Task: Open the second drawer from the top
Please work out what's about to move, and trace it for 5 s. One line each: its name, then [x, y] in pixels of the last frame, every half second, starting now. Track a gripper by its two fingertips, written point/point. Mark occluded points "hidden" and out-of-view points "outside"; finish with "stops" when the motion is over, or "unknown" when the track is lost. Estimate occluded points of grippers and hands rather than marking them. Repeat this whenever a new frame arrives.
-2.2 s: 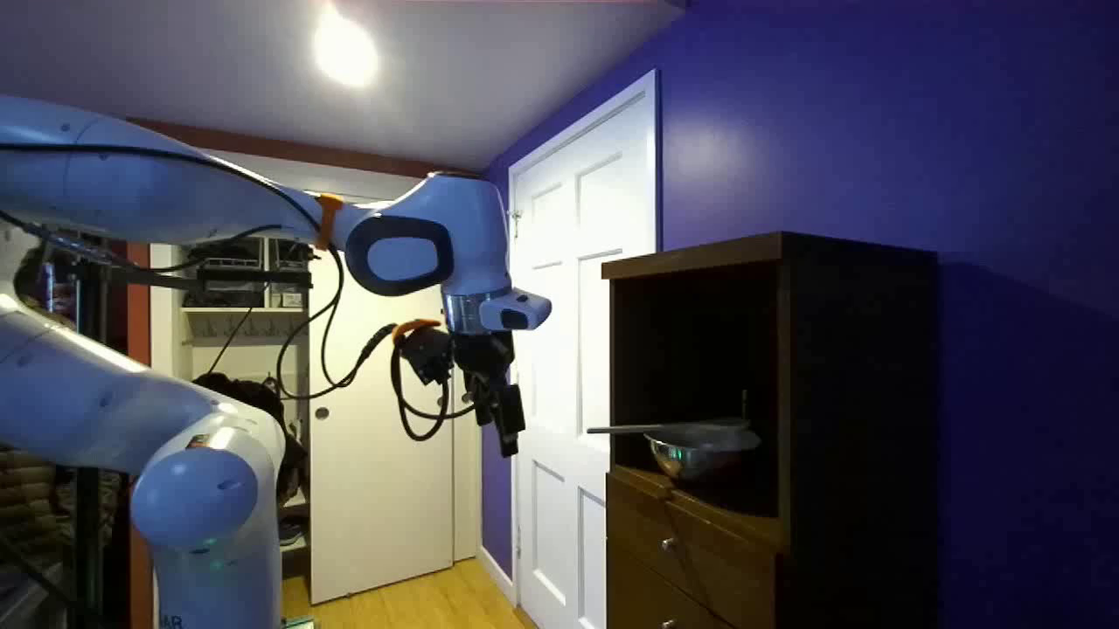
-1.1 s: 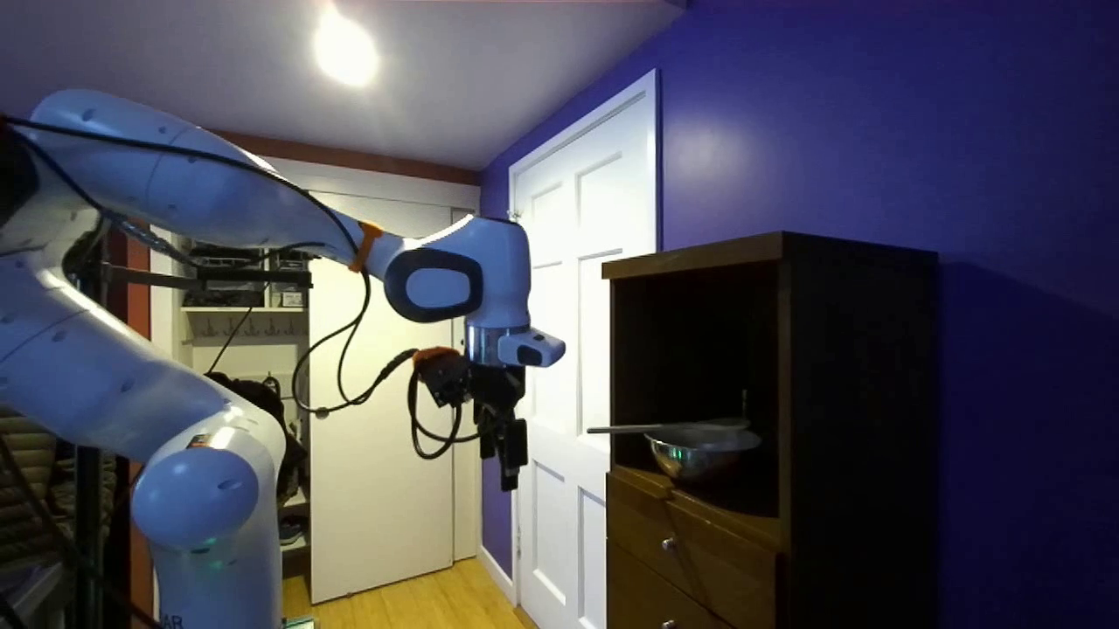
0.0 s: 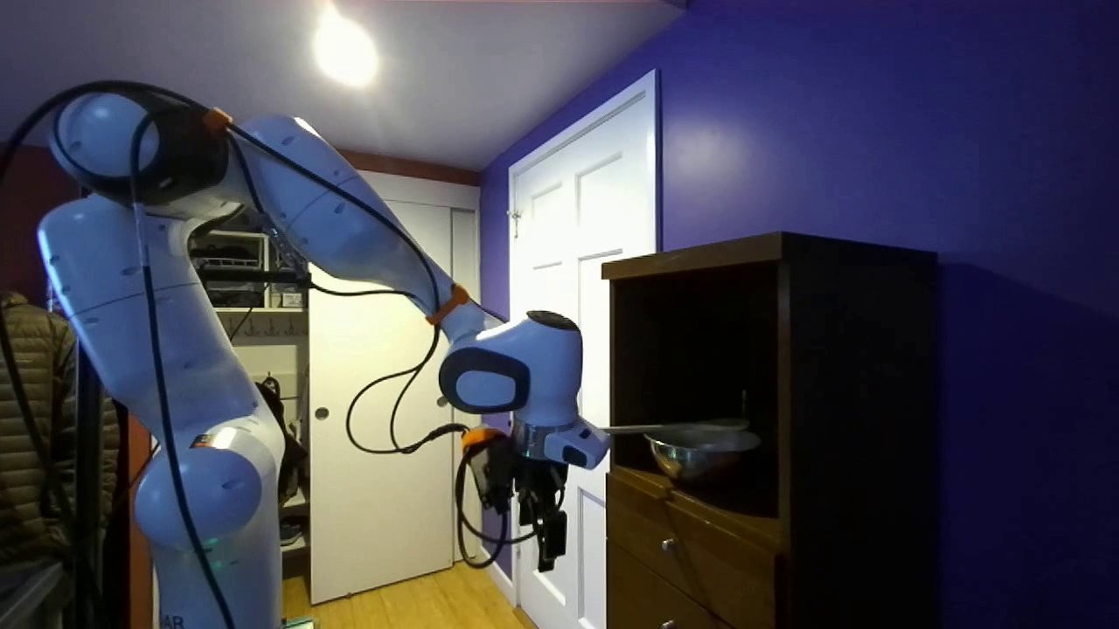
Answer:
gripper: [545, 568]/[527, 526] outside/[555, 581] outside/[533, 617] outside/[557, 586] [610, 590]/[570, 560] outside/[553, 609] outside/[575, 608] outside/[569, 610] outside/[580, 622] outside/[608, 607] outside/[620, 617]

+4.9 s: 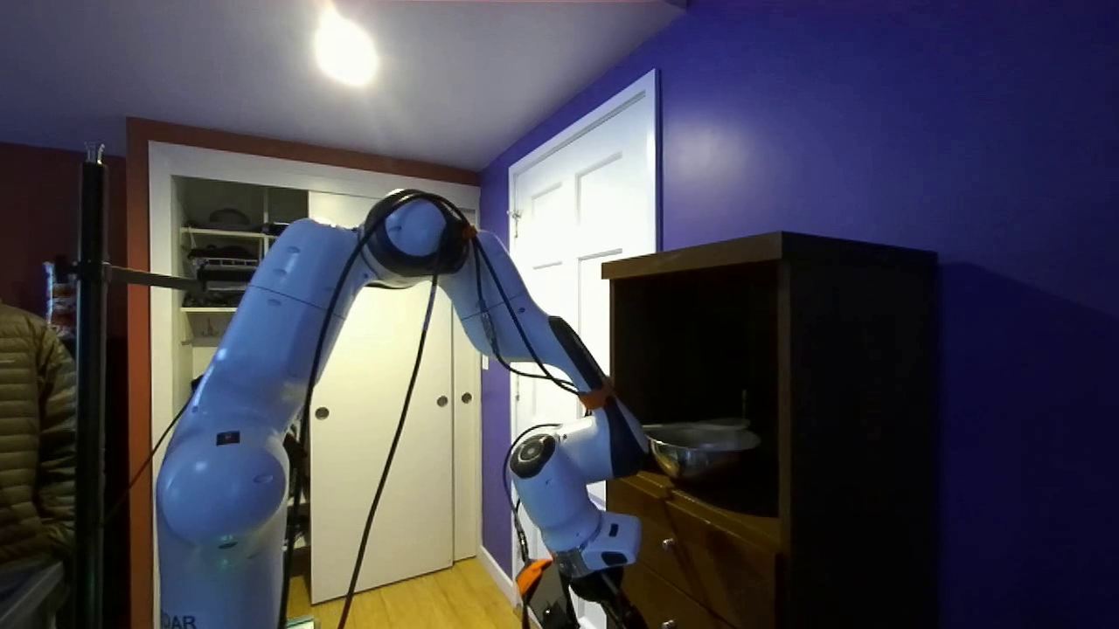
gripper: outside/[612, 617] outside/[640, 620] outside outside outside outside [648, 618]/[609, 583] [628, 627]/[593, 590] outside/[616, 595] outside/[640, 617] outside

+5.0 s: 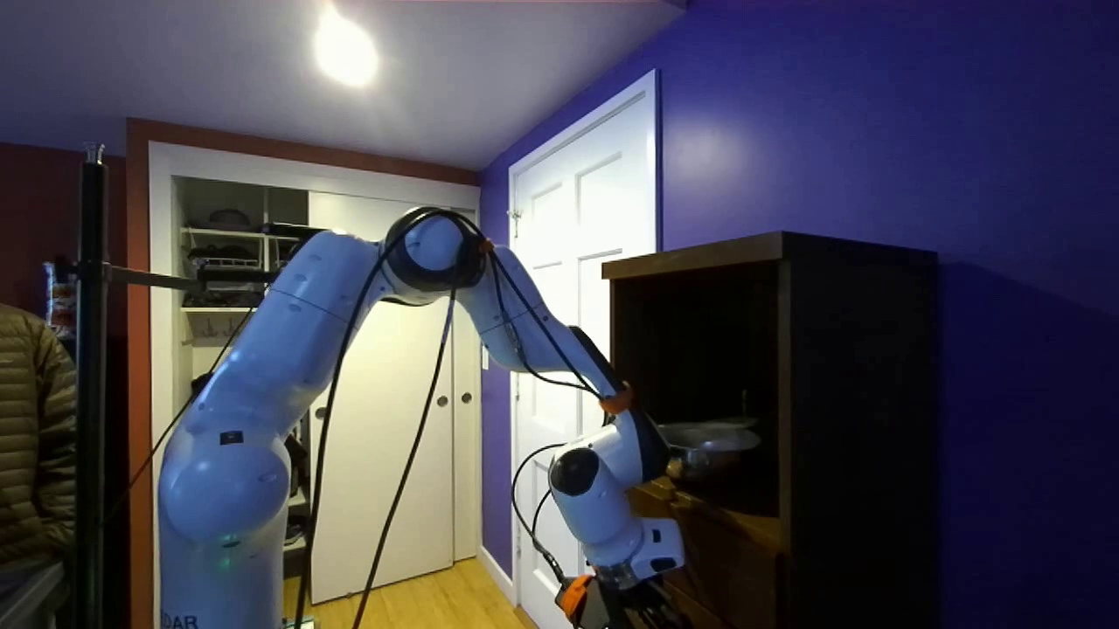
gripper: outside outside outside/[651, 614] [679, 627]/[659, 613] outside/[637, 608] outside/[632, 612] outside/[640, 627] outside/[647, 617] outside/[661, 626] outside outside

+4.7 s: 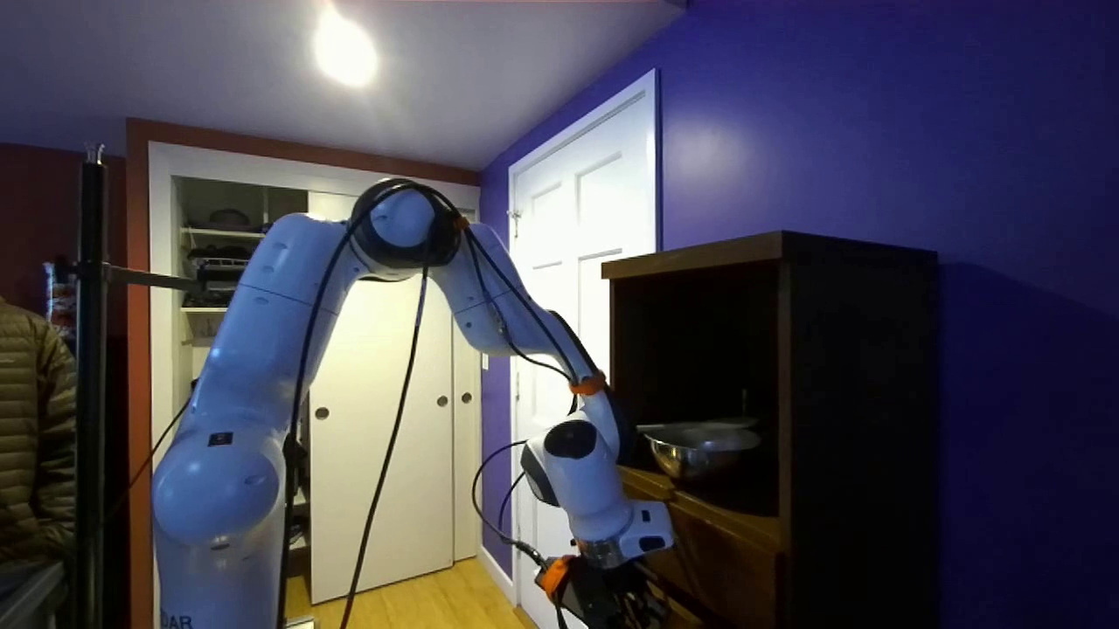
dark wooden drawer with metal knob: [652, 606] [641, 607] [629, 608] [621, 608] [619, 608] [619, 608] [612, 610] [605, 612] stops
gripper: outside outside outside [638, 602]/[595, 565] [630, 572]/[591, 544] [620, 586]/[587, 560] outside/[588, 613] outside outside outside outside/[596, 617]

